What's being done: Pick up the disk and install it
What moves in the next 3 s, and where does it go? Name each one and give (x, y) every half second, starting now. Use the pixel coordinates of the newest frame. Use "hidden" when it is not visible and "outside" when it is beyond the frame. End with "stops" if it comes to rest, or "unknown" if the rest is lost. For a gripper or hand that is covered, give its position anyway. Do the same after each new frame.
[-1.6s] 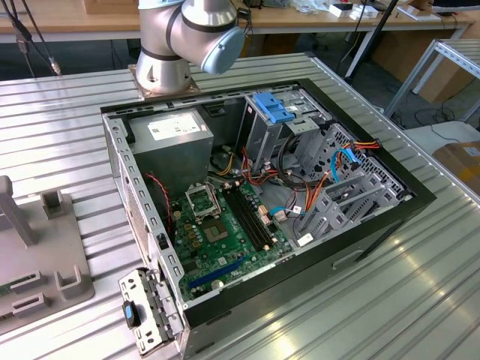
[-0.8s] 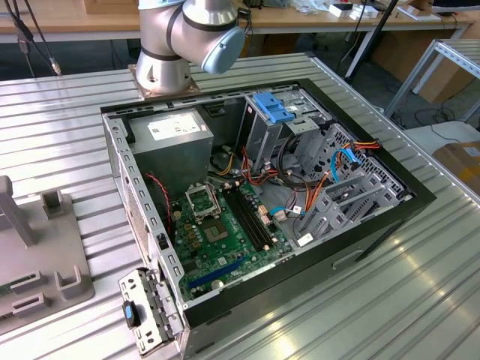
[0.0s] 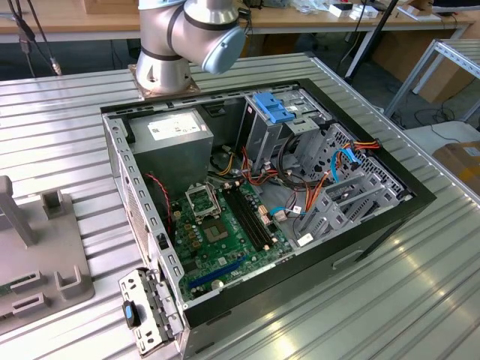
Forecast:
hard disk in blue caddy: hidden hidden hidden (5, 77) (12, 65) (21, 56) (34, 54)

